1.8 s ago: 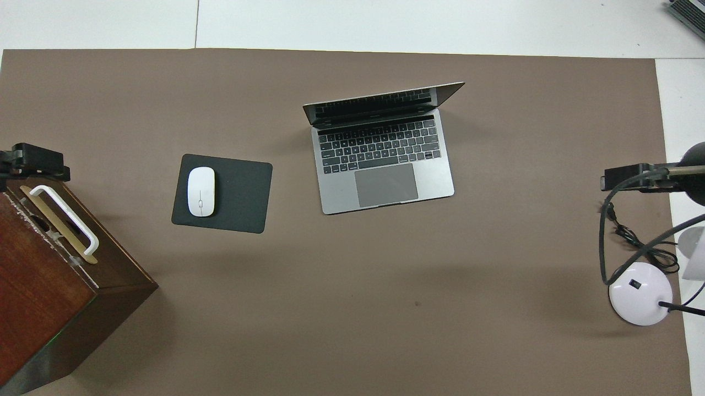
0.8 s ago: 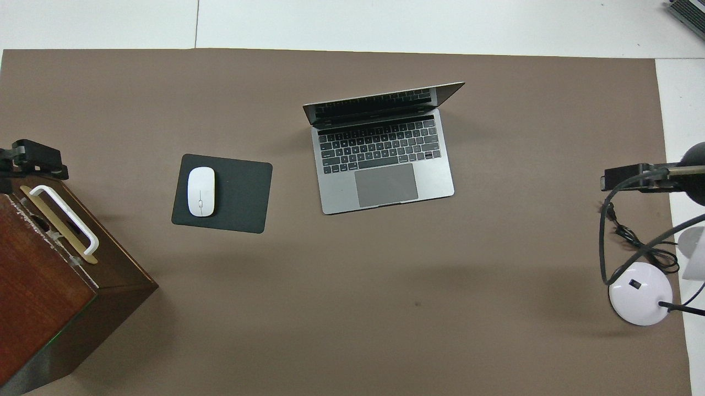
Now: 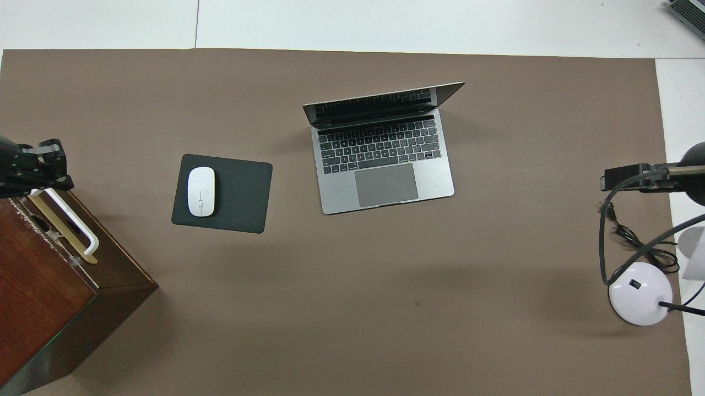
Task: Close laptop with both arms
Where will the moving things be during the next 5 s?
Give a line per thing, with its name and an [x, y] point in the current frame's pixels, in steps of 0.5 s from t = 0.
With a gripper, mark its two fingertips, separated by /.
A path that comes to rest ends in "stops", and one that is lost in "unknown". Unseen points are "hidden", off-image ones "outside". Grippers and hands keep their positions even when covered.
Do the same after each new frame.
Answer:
robot's left gripper: [75, 186]/[74, 186] [112, 190]/[112, 190] [148, 188]/[148, 188] [197, 189]/[197, 189] [227, 173]/[227, 174] [257, 179]/[258, 179] [285, 190]/[285, 190] [308, 191]/[309, 191] [326, 189]/[327, 189] stops
robot's right gripper: [666, 184]/[605, 183] [666, 184]/[605, 183] [665, 185]/[605, 183] [663, 184]/[602, 184] [635, 185]/[613, 185] [619, 181]/[618, 181] [595, 152]/[594, 152] [540, 127]/[539, 127] [488, 114]/[487, 114] [454, 102]/[454, 102] [430, 86]/[429, 86]

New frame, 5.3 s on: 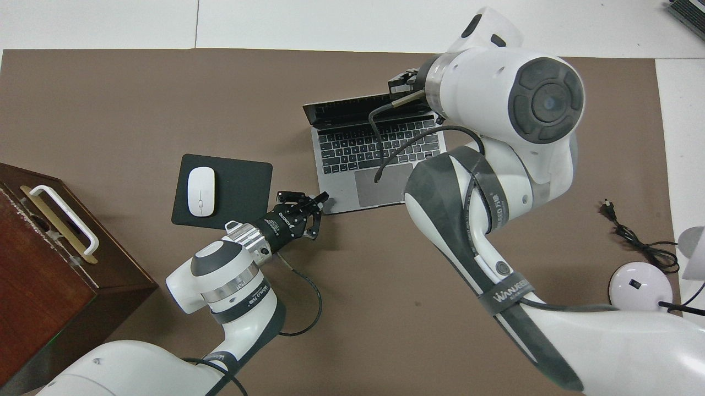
robot's right gripper: [411, 74]/[410, 75] [393, 63]/[393, 63] [384, 60]/[384, 60] [384, 60]/[383, 60] [382, 69]/[381, 69] [376, 85]/[376, 85] [376, 94]/[376, 94] [376, 101]/[375, 101] [377, 108]/[377, 109] [375, 117]/[375, 117] [374, 124]/[374, 124]

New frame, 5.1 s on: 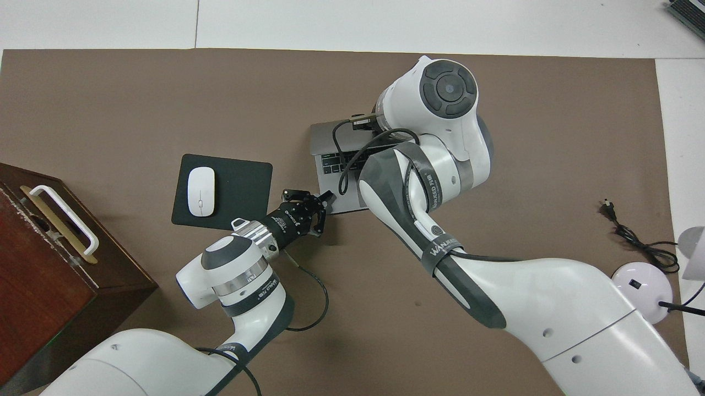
robot's right gripper: [374, 125]/[374, 125] [375, 133]/[375, 133] [376, 139]/[375, 139] [377, 147]/[377, 147] [378, 151]/[378, 151] [377, 154]/[377, 154] [378, 156]/[377, 156] [378, 157]/[378, 157] [381, 145]/[381, 145] [386, 136]/[385, 136] [395, 123]/[395, 123]

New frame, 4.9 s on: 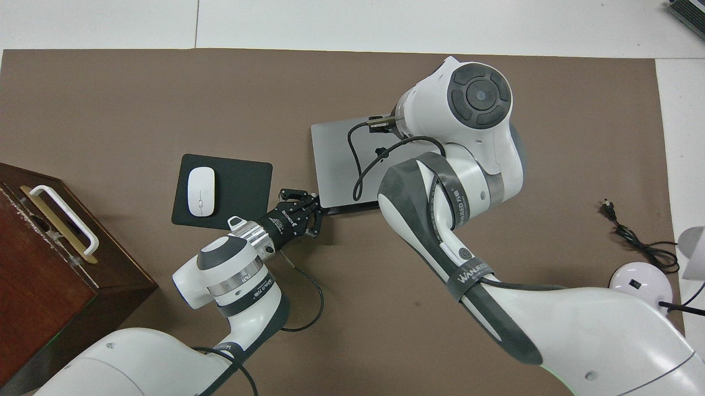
robot's left gripper: [327, 190]/[327, 191] [310, 190]/[310, 190] [301, 187]/[301, 187] [284, 168]/[284, 168] [250, 121]/[250, 121] [224, 82]/[224, 82] [195, 74]/[195, 75] [141, 104]/[141, 104] [99, 142]/[99, 142] [50, 193]/[49, 193] [46, 209]/[18, 223]
robot's right gripper: [392, 127]/[391, 127] [413, 113]/[413, 113] [451, 107]/[451, 107] [481, 113]/[480, 113] [514, 125]/[513, 125] [552, 128]/[551, 128] [580, 139]/[579, 139] [606, 154]/[605, 154] [629, 158]/[589, 163] [665, 165]/[600, 173] [665, 176]/[599, 183]

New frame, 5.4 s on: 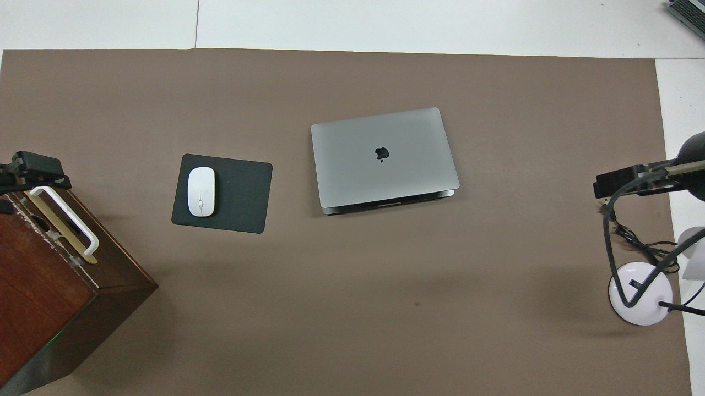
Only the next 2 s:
robot's left gripper: [62, 182]/[8, 206] [72, 180]/[16, 191] [83, 172]/[27, 180] [75, 170]/[17, 178] [78, 172]/[19, 179]

